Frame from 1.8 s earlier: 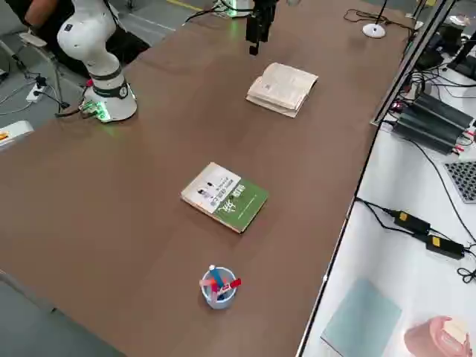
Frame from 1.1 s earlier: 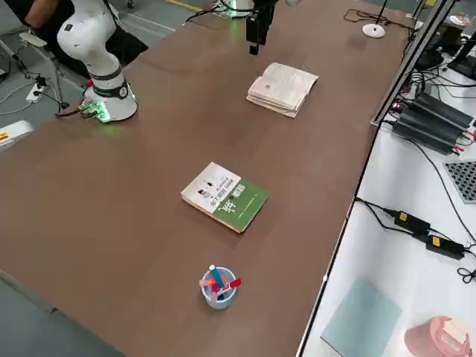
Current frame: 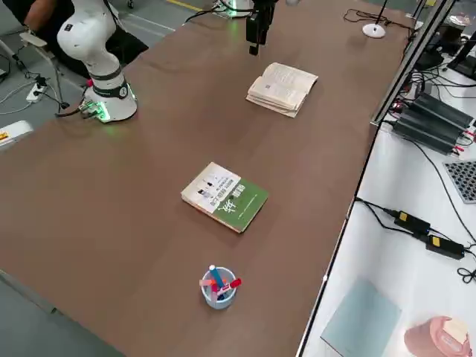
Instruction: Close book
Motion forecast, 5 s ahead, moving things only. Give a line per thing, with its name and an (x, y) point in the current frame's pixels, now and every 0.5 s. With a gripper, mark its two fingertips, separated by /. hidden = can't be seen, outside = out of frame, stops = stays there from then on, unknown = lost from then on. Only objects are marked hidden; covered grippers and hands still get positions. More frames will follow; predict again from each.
left gripper: (254, 54)/(262, 44) (253, 54)/(262, 44) (255, 54)/(261, 43) (259, 52)/(259, 40) (264, 50)/(257, 37) (265, 57)/(262, 43) (266, 65)/(267, 49) (268, 70)/(269, 54) (271, 75)/(271, 60) (272, 80)/(273, 65) (273, 85)/(275, 70)

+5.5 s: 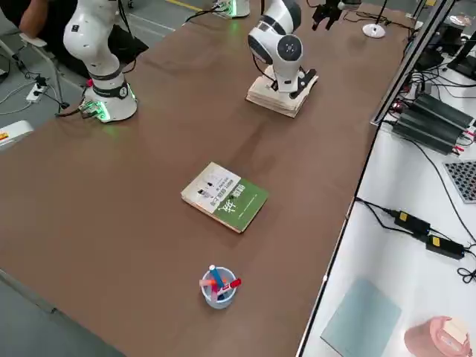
left gripper: (274, 89)/(277, 75) (274, 93)/(277, 78) (273, 96)/(277, 81) (273, 99)/(277, 84) (272, 100)/(277, 85) (272, 101)/(277, 86) (271, 102)/(276, 87) stops
right gripper: (314, 30)/(327, 29) (312, 35)/(325, 34) (309, 41)/(323, 40) (307, 45)/(322, 45) (306, 48)/(321, 48) (305, 51)/(319, 51) (304, 54)/(319, 55) (304, 59)/(319, 60) (302, 63)/(318, 64) (301, 67)/(317, 69) (302, 69)/(319, 73)

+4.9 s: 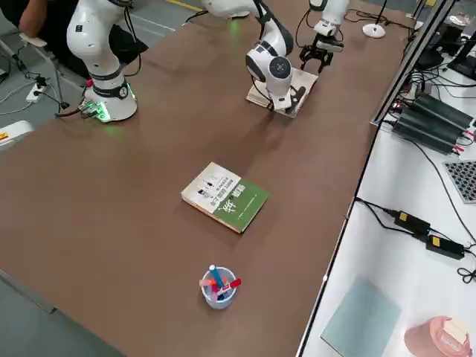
right gripper: (302, 69)/(319, 72) (303, 71)/(321, 74) (303, 72)/(321, 76) (300, 74)/(318, 79) (299, 76)/(317, 81) (303, 74)/(321, 80) (304, 75)/(321, 81) (305, 77)/(322, 82) (306, 77)/(322, 83) stops

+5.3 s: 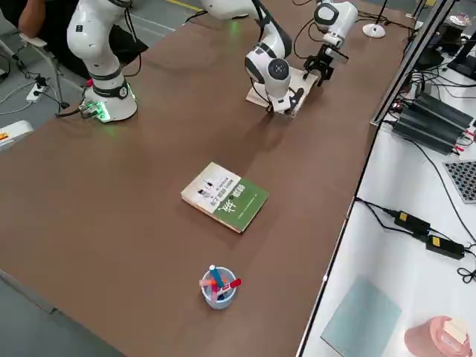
right gripper: (304, 79)/(318, 86) (303, 79)/(317, 86) (303, 80)/(316, 87) (301, 79)/(314, 86) (299, 78)/(312, 85) (297, 77)/(310, 84) (297, 73)/(310, 81) (298, 69)/(309, 78) (298, 67)/(310, 75) (299, 65)/(311, 73) (299, 62)/(312, 71)

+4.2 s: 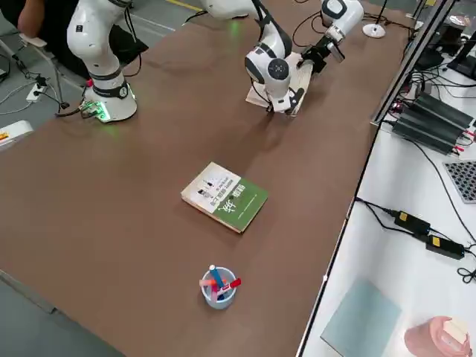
right gripper: (298, 66)/(310, 74) (299, 64)/(312, 72) (299, 61)/(313, 70) (300, 59)/(314, 67) (301, 56)/(315, 65) (301, 54)/(316, 63) (300, 54)/(314, 62) (298, 54)/(312, 61) (297, 54)/(310, 60) (294, 54)/(307, 60) (292, 54)/(304, 60)

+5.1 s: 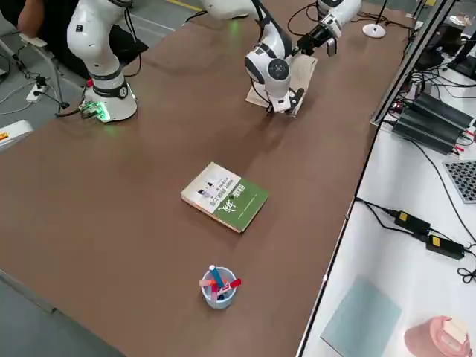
white paperback book: (282, 83) (279, 88) (277, 92) (276, 97) stops
left gripper: (270, 106)/(275, 91) (270, 106)/(275, 91) (270, 106)/(275, 91) (270, 106)/(276, 91) (273, 103)/(278, 89) (275, 105)/(281, 91) (276, 110)/(283, 97) (277, 120)/(284, 107) (279, 129)/(284, 117) (279, 133)/(284, 121) (276, 112)/(282, 99)
right gripper: (292, 54)/(303, 60) (289, 54)/(299, 60) (289, 53)/(296, 60) (296, 49)/(302, 56) (305, 40)/(314, 46) (320, 29)/(331, 32) (334, 19)/(347, 21) outside outside outside outside

